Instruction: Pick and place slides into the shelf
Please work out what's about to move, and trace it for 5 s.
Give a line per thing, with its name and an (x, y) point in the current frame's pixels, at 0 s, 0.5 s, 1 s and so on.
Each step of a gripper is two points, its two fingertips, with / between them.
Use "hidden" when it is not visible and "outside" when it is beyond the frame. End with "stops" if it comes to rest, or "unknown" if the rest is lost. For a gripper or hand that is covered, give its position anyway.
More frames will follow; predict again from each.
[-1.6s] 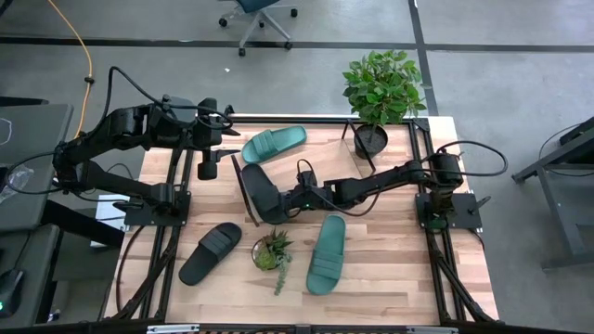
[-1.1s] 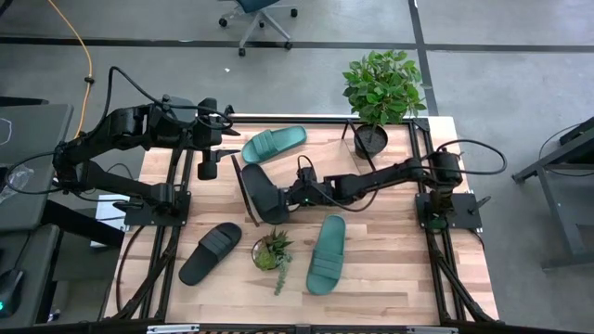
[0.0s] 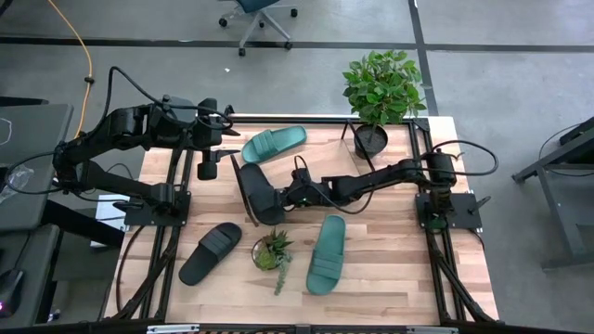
robot's left gripper: (240, 136)/(240, 150) (240, 136)/(240, 150) (235, 142)/(234, 156) (232, 143)/(233, 156) (207, 176)/(208, 187) (203, 200)/(204, 212) (206, 227)/(210, 239) (189, 240)/(195, 251) (188, 248)/(192, 259) (199, 240)/(194, 251) (207, 237)/(202, 246)
robot's right gripper: (277, 196)/(279, 196) (276, 194)/(279, 194) (274, 183)/(276, 182) (294, 194)/(296, 192) (313, 198)/(314, 195) (318, 202)/(319, 198) (321, 205)/(322, 202) (321, 203)/(322, 199) (320, 200)/(321, 197) (320, 187)/(322, 185) (321, 181)/(323, 180)

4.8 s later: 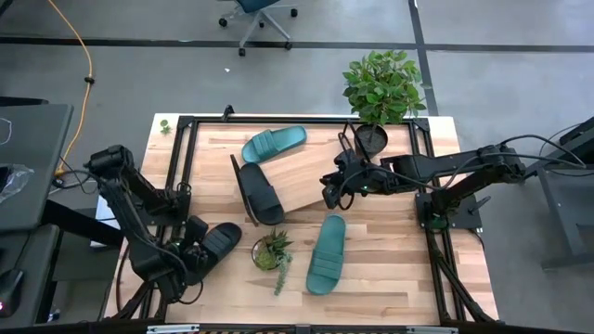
black slide sandal: (211, 253) (211, 253) (212, 253) (213, 252) (213, 252) (213, 250) (210, 251) (205, 253) (208, 252) (222, 239) (233, 219)
robot's left gripper: (205, 236)/(200, 245) (213, 241)/(209, 250) (218, 243)/(214, 252) (218, 240)/(214, 249) (221, 239)/(218, 248) (218, 244)/(217, 245) (215, 245)/(215, 245) (212, 243)/(212, 243) (212, 240)/(212, 240) (229, 230)/(229, 230) (238, 214)/(238, 214)
robot's right gripper: (321, 181)/(323, 178) (321, 182)/(323, 180) (321, 181)/(323, 180) (321, 181)/(323, 179) (321, 181)/(323, 179) (322, 179)/(324, 177) (322, 179)/(325, 177) (323, 179)/(325, 177) (316, 185)/(318, 183) (309, 188)/(310, 186) (301, 183)/(302, 180)

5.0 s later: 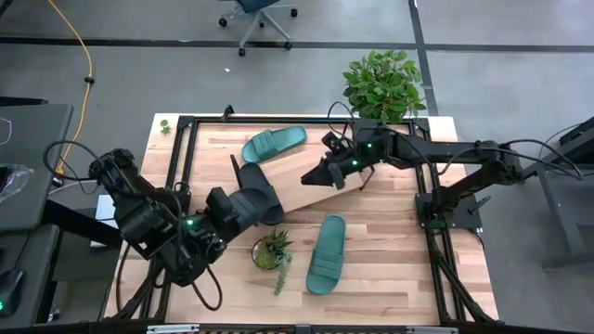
black slide sandal: (233, 219) (238, 217) (242, 216) (247, 214) (249, 215) (249, 214) (256, 207) (270, 188) (285, 170) (295, 156) (288, 161)
robot's left gripper: (238, 214)/(238, 214) (244, 212)/(244, 212) (248, 216)/(248, 216) (251, 218)/(251, 218) (254, 219)/(254, 219) (254, 218)/(251, 219) (252, 213)/(246, 217) (242, 202)/(238, 208) (226, 179)/(226, 186) (224, 170)/(224, 177) (216, 162)/(217, 169)
robot's right gripper: (301, 183)/(302, 180) (283, 189)/(285, 188) (276, 190)/(278, 189) (276, 200)/(277, 198) (277, 201)/(277, 200) (277, 200)/(277, 200) (283, 187)/(283, 187) (301, 171)/(301, 171) (321, 168)/(321, 168) (323, 176)/(323, 176) (311, 185)/(311, 185)

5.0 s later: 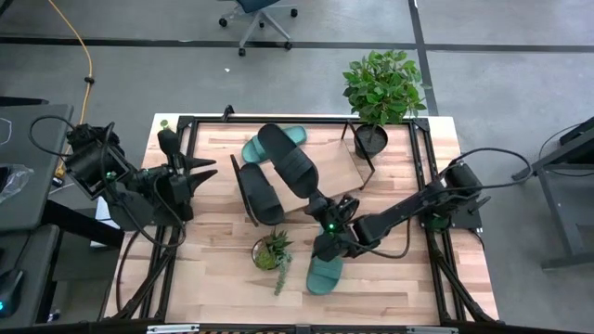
black slide sandal: (288, 161) (286, 165) (282, 170) (284, 164) (288, 159) (288, 169) (288, 181) (288, 184) (288, 187) stops
robot's right gripper: (311, 185)/(311, 185) (307, 189)/(307, 189) (305, 191)/(306, 191) (304, 183)/(304, 183) (306, 178)/(306, 178) (306, 187)/(307, 187) (306, 194)/(306, 194) (307, 198)/(307, 198) (305, 201)/(307, 203) (300, 204)/(305, 208) (300, 212)/(306, 217)

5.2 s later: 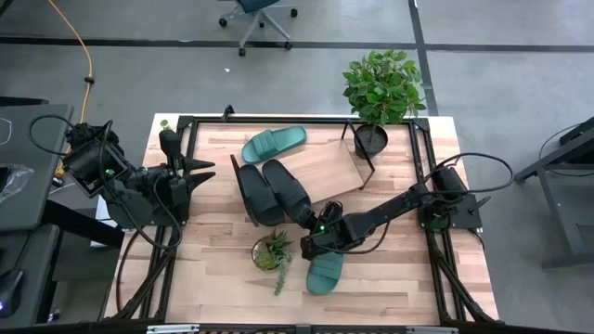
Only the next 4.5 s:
robot's right gripper: (300, 217)/(306, 222) (301, 217)/(307, 220) (303, 217)/(309, 215) (314, 209)/(315, 208) (314, 210)/(314, 210) (311, 210)/(311, 210) (315, 208)/(315, 208) (312, 211)/(312, 211) (310, 210)/(310, 210) (306, 209)/(306, 209)

